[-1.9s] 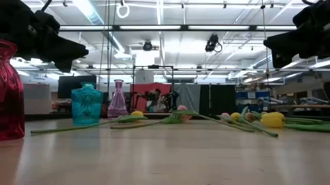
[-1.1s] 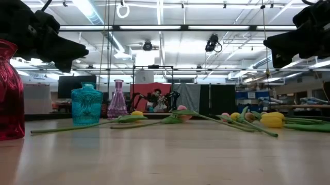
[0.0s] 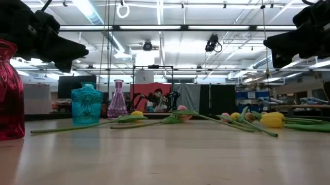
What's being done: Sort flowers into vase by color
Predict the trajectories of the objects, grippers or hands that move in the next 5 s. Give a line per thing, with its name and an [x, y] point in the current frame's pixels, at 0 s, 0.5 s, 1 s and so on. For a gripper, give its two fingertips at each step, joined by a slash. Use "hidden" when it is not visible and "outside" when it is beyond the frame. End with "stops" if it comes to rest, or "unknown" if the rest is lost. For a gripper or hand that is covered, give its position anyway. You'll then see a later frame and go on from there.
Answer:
robot's left gripper: [87, 53]/[84, 49] [87, 53]/[84, 49] [87, 53]/[84, 49] [88, 40]/[85, 34] [85, 18]/[81, 12] [94, 20]/[92, 14] [130, 44]/[132, 39] [145, 72]/[149, 69] [127, 91]/[131, 91] [120, 103]/[123, 104] [113, 110]/[120, 112]
robot's right gripper: [267, 42]/[264, 44] [267, 42]/[264, 44] [267, 42]/[264, 44] [265, 34]/[262, 36] outside [266, 5]/[264, 8] [240, 20]/[241, 21] [234, 32]/[235, 33] [235, 27]/[235, 28] stops

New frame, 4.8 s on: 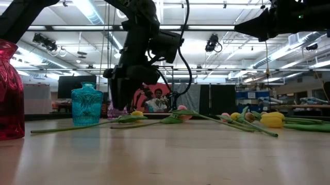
yellow tulip: [101, 123] [100, 123] [98, 123] [112, 120] [134, 76] [143, 40] [136, 36] [133, 46] [129, 60] [127, 70] [127, 70]
peach tulip: [156, 122] [156, 122] [156, 122] [163, 122] [160, 122] [157, 123] stops
blue glass vase: [87, 105] [82, 105] [77, 104] stops
pink tulip: [210, 119] [210, 119] [210, 119] [212, 119] [219, 121] [223, 122] stops
robot's left gripper: [115, 108]/[120, 110] [115, 110]/[122, 113] [100, 120]/[105, 124] [114, 123]/[114, 123] [147, 63]/[147, 63] [144, 38]/[144, 38] [135, 33]/[135, 33] [134, 49]/[134, 49] [120, 64]/[123, 63] [126, 54]/[131, 51] [148, 91]/[155, 89]

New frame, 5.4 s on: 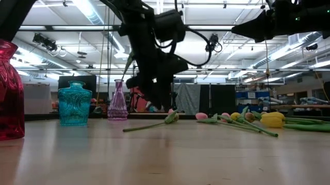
peach tulip: [157, 123] [157, 122] [156, 121] [148, 64] [132, 37] [117, 35] [121, 34] [126, 33] [122, 24] [104, 22] [97, 20]
blue glass vase: [75, 104] [75, 104] [75, 104] [75, 104] [75, 104] [75, 104] [68, 104] [61, 104] [57, 104] stops
robot's left gripper: [160, 109]/[167, 108] [161, 117]/[168, 118] [164, 122]/[164, 122] [166, 46]/[166, 46] [130, 28]/[130, 28] [122, 29]/[122, 29] [120, 38]/[120, 38] [126, 31]/[126, 31] [129, 7]/[129, 7] [108, 10]/[108, 10] [106, 2]/[106, 2]
robot's right gripper: [232, 30]/[231, 30] [232, 29]/[231, 30] [232, 29]/[231, 30] [232, 30]/[231, 31] [232, 28]/[231, 29] [232, 28]/[231, 29] [232, 28]/[231, 29] [232, 28]/[231, 29] [232, 29]/[231, 29] [229, 18]/[227, 20] [166, 31]/[166, 33]

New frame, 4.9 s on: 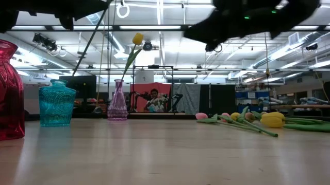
peach tulip: [100, 22] [88, 15] [76, 9] [74, 6] [76, 6] [81, 5] [86, 6] [92, 12] [106, 11] [123, 8] [128, 3]
robot's left gripper: [106, 4]/[106, 4] [106, 2]/[106, 2] outside outside outside outside outside [70, 5]/[70, 2] outside outside outside
robot's right gripper: [180, 32]/[180, 34] [126, 16]/[127, 18] [114, 8]/[118, 16] outside/[92, 7] outside outside outside [89, 7]/[89, 8] [105, 0]/[106, 1] [123, 4]/[123, 5] outside

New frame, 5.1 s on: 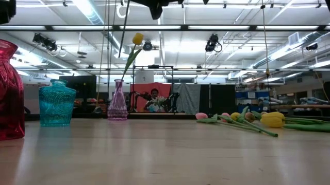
peach tulip: [128, 3] [130, 2] [132, 3] [130, 2] [129, 2] [129, 2] [129, 2] [133, 3] [151, 1] [160, 3] [157, 5]
blue glass vase: [57, 104] [57, 104] [57, 104] [57, 104] [57, 104] [57, 104] [61, 104] [63, 103] [79, 99] [124, 98] [140, 103]
robot's left gripper: outside outside outside [61, 51]/[57, 48] [51, 77]/[44, 77] [60, 81]/[54, 82] [70, 84]/[66, 84] [71, 93]/[67, 93] [91, 83]/[88, 82] [134, 83]/[133, 82] [146, 85]/[146, 82]
robot's right gripper: outside outside outside outside outside outside outside outside outside outside [154, 3]/[154, 4]

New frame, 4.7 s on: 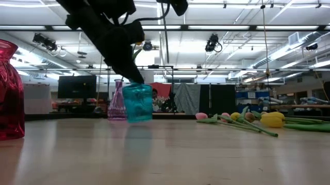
peach tulip: [162, 4] [154, 6] [151, 17] [155, 41] [157, 58] [159, 60] [160, 62] stops
blue glass vase: [138, 101] [142, 104] [143, 105] [144, 105] stops
salmon pink tulip: [278, 118] [278, 118] [278, 118] [278, 118] [278, 118] [278, 118] [278, 118] [278, 118] [278, 118] [278, 118] [265, 102]
large yellow tulip: [298, 124] [298, 124] [298, 124] [298, 124] [298, 124] [298, 124] [298, 124] [298, 124] [297, 123] [299, 124] [306, 122]
robot's left gripper: [143, 84]/[142, 82] [140, 80]/[138, 77] [122, 65]/[120, 61] [115, 51]/[114, 45] [115, 32]/[113, 23] [116, 30]/[113, 20] [118, 37]/[117, 27] [118, 39]/[117, 29] [117, 41]/[116, 31] stops
robot's right gripper: outside [151, 0]/[151, 1] [148, 13]/[148, 13] [153, 34]/[153, 34] [163, 47]/[161, 55] [213, 73]/[212, 76] [269, 100]/[272, 98] [277, 117]/[282, 115] [275, 119]/[281, 118] [275, 117]/[280, 116] [274, 123]/[276, 122]

